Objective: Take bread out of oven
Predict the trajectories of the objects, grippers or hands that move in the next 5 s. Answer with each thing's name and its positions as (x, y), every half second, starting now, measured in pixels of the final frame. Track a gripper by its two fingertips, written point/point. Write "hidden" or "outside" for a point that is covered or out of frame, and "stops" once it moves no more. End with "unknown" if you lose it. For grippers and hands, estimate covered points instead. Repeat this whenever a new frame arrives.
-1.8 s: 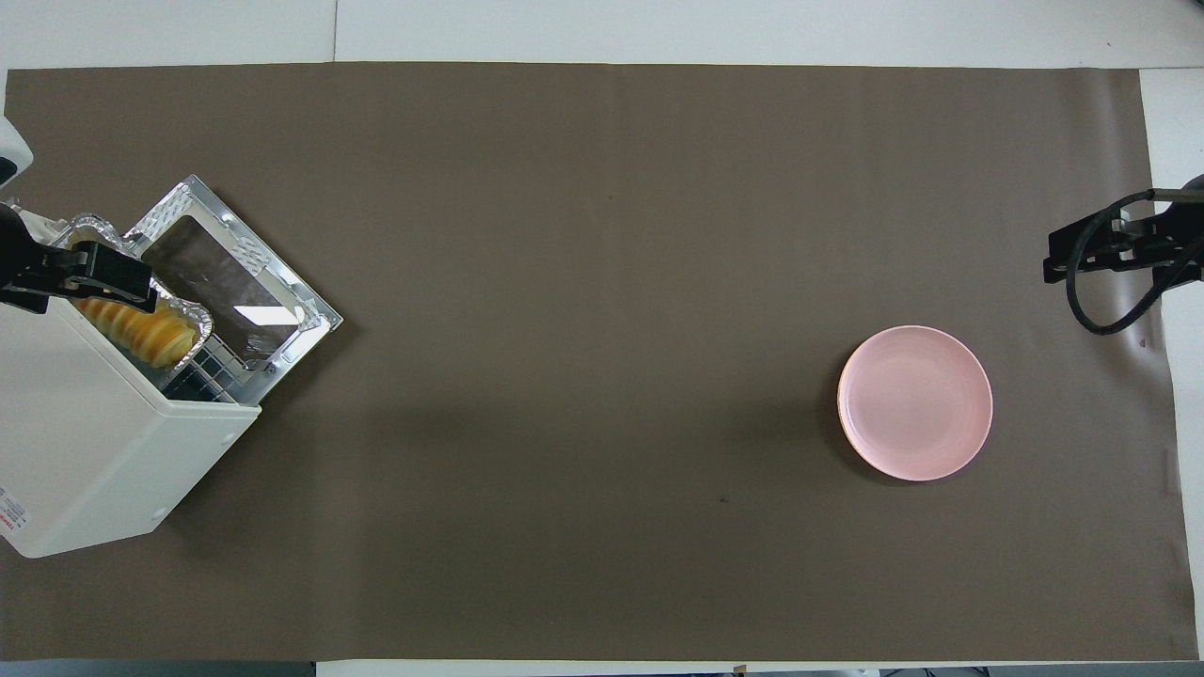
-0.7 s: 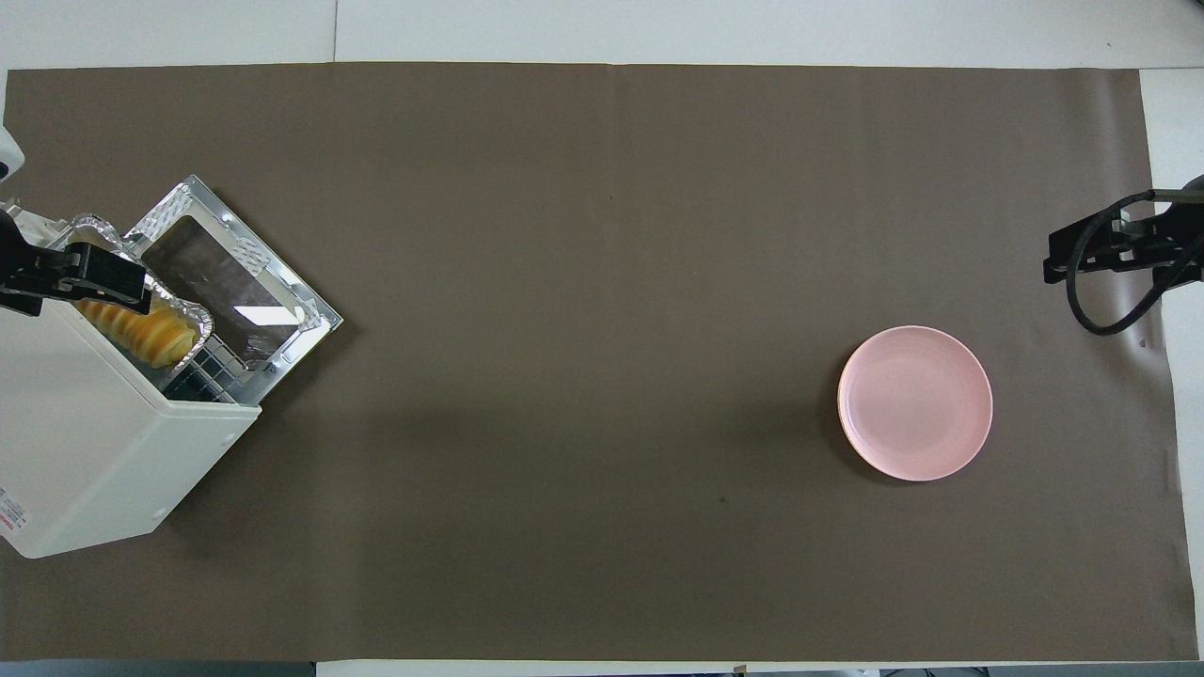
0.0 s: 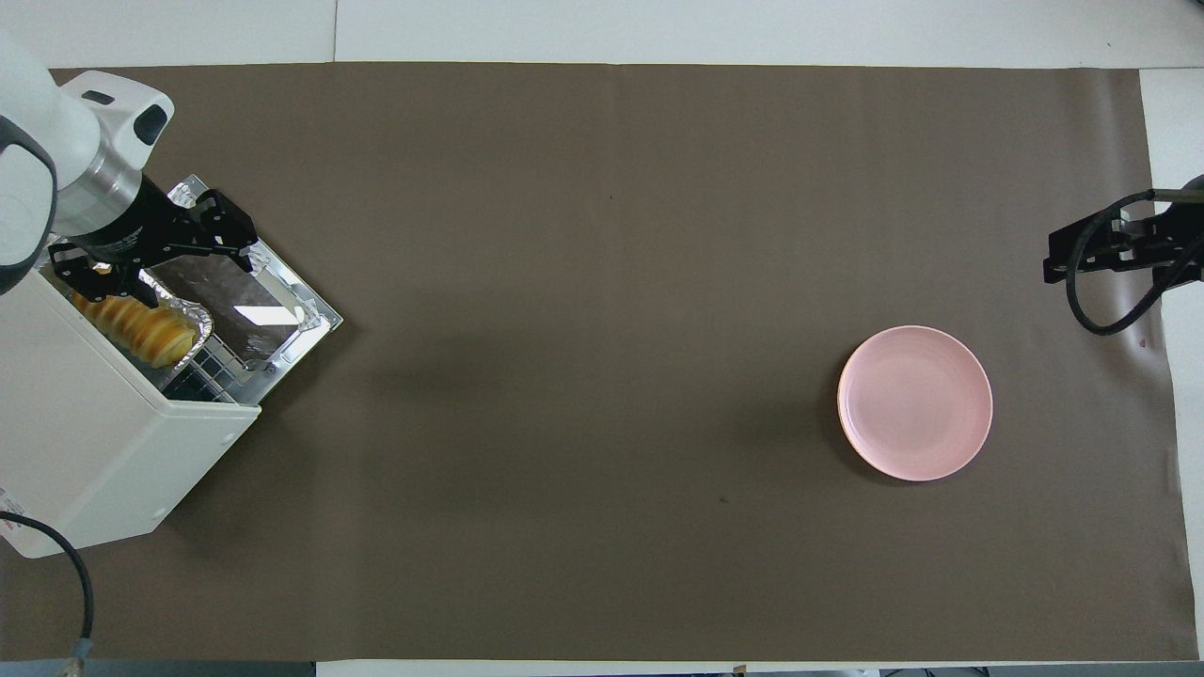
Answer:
aluminium foil tray: (128, 307) (128, 307) (128, 307) (128, 307) (128, 307) (128, 307) (130, 304) (149, 298) (236, 274) (382, 279) (517, 296)
golden ridged bread roll: (135, 320) (135, 320) (135, 320) (135, 320) (135, 320) (135, 320) (138, 317) (157, 305) (247, 276) hidden hidden
robot's left gripper: (237, 263)/(148, 296) (230, 251)/(149, 291) (191, 237)/(118, 283) (203, 245)/(137, 290) (208, 248)/(146, 294) (210, 251)/(151, 297) (200, 259)/(153, 296) (192, 275)/(191, 276) (263, 247)/(262, 248) (431, 250)/(430, 250) (553, 287)/(552, 288)
robot's right gripper: (1156, 278)/(1053, 271) (1161, 278)/(1057, 271) (1175, 280)/(1072, 270) stops

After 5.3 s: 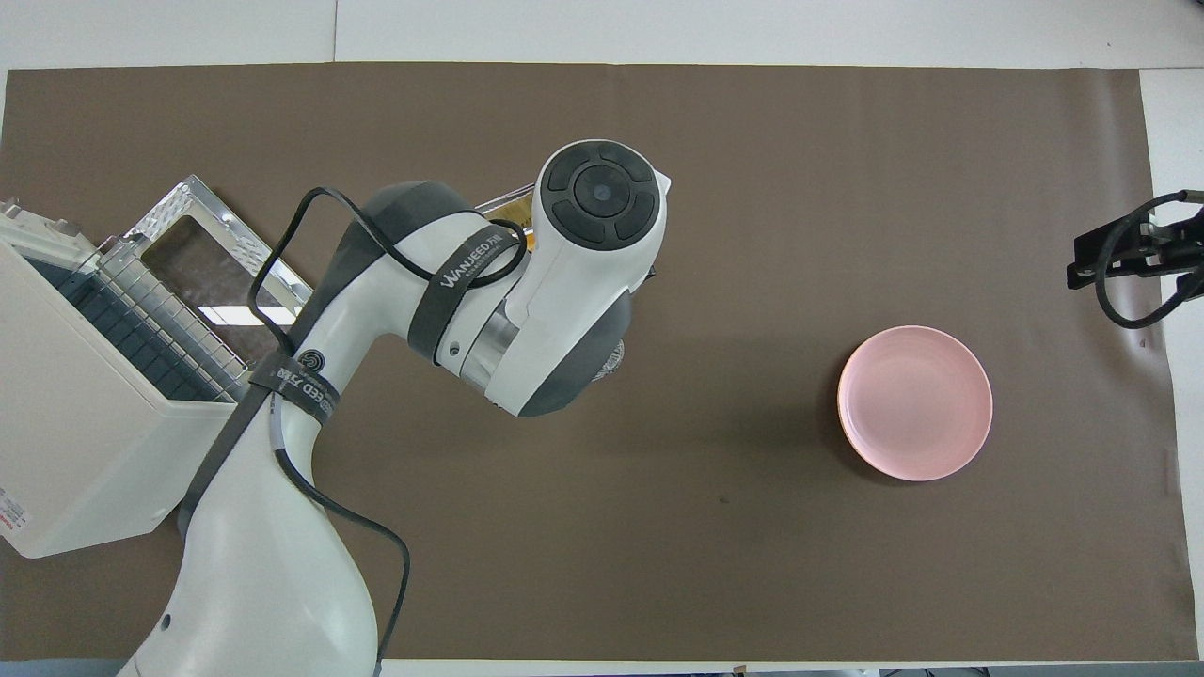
aluminium foil tray: (547, 284) (618, 307) (635, 337) (653, 379) stops
golden ridged bread roll: (549, 275) (625, 312) (641, 341) (658, 381) (653, 380) (647, 380) hidden (647, 380) stops
robot's left gripper: (600, 295)/(598, 295) (662, 331)/(661, 331) (676, 375)/(675, 375) (694, 396)/(693, 396) (694, 396)/(690, 395) (717, 360)/(655, 359) (592, 230)/(508, 248) (270, 204)/(172, 220) (131, 305)/(27, 313) (181, 343)/(81, 331) (166, 347)/(67, 332)
robot's right gripper: (1180, 287)/(1076, 277) (1180, 287)/(1076, 277) (1169, 285)/(1067, 278) (1149, 273)/(1050, 272) (1129, 252)/(1033, 253) (1010, 226)/(925, 232) (928, 262)/(850, 274) (815, 312)/(743, 326) (756, 354)/(687, 363) (738, 358)/(679, 366) (718, 367)/(688, 369)

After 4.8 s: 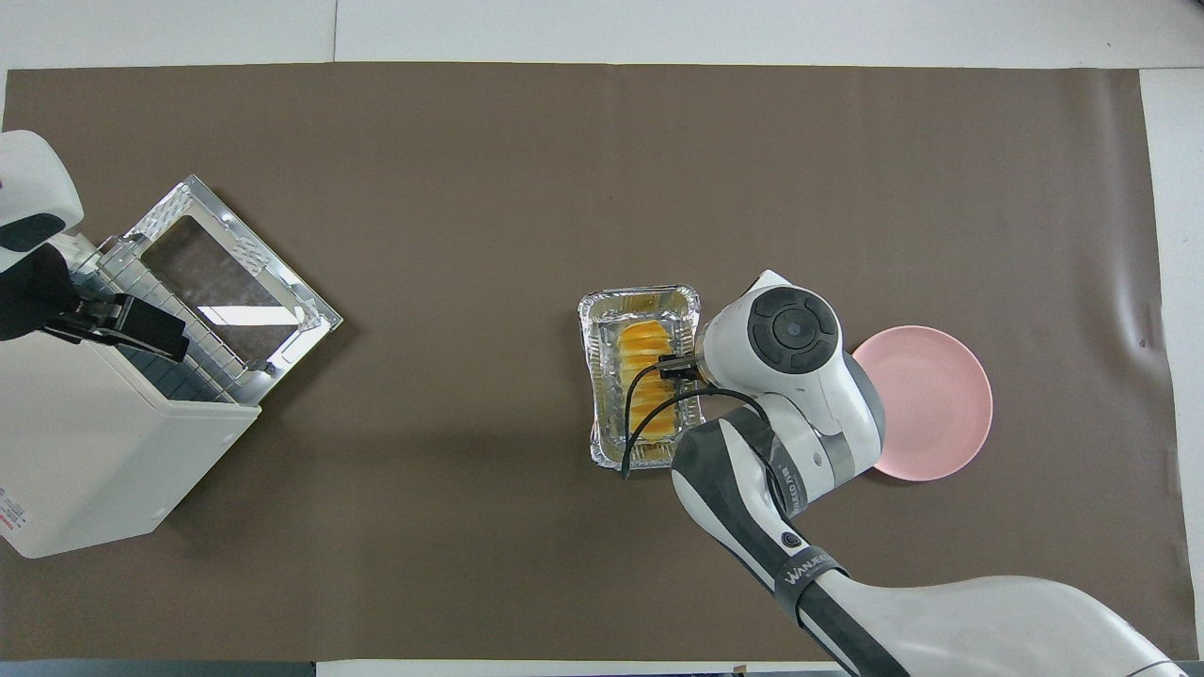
aluminium foil tray: (645, 376) (652, 370) (685, 338) (822, 258) (907, 214) (908, 226) (912, 235) stops
golden ridged bread roll: (647, 380) (654, 374) (690, 342) (818, 266) (899, 222) (899, 233) (905, 243) (905, 243) (905, 243) (909, 241) (930, 234)
robot's left gripper: (175, 348)/(77, 332) (193, 322)/(91, 314) (205, 312)/(103, 306) (192, 310)/(88, 306) stops
robot's right gripper: (732, 363)/(682, 368) (693, 372)/(692, 372) (778, 308)/(777, 308) (929, 235)/(928, 235) (947, 210)/(946, 210) (951, 225)/(949, 225) (976, 223)/(938, 229) (979, 203)/(915, 216) (947, 227)/(886, 240) (918, 241)/(898, 246) (955, 232)/(940, 235)

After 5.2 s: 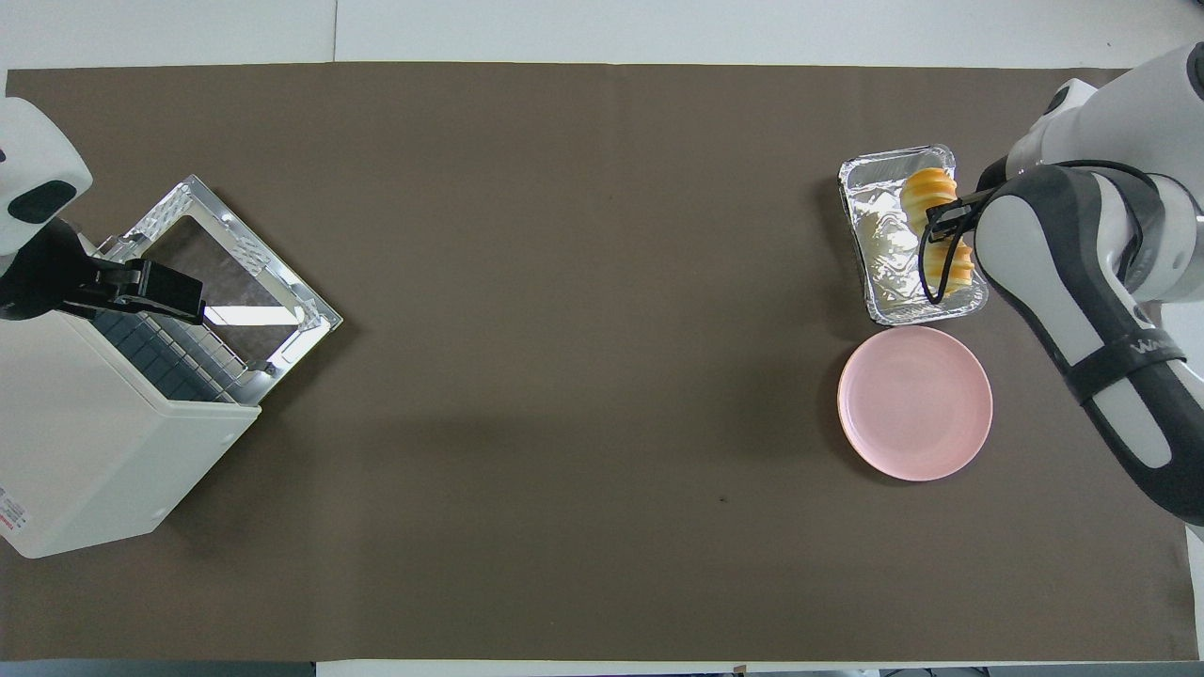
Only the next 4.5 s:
golden ridged bread roll: (939, 231) (958, 378) (935, 423) (935, 404) (921, 393) (914, 401) stops
robot's right gripper: (975, 262)/(958, 266) (966, 388)/(949, 392) (946, 419)/(928, 423) (940, 395)/(922, 399) (942, 388)/(910, 395) (979, 345)/(906, 361) (1083, 301)/(992, 317) (1138, 298)/(1037, 312) (1162, 307)/(1061, 315) (1167, 309)/(1065, 312)

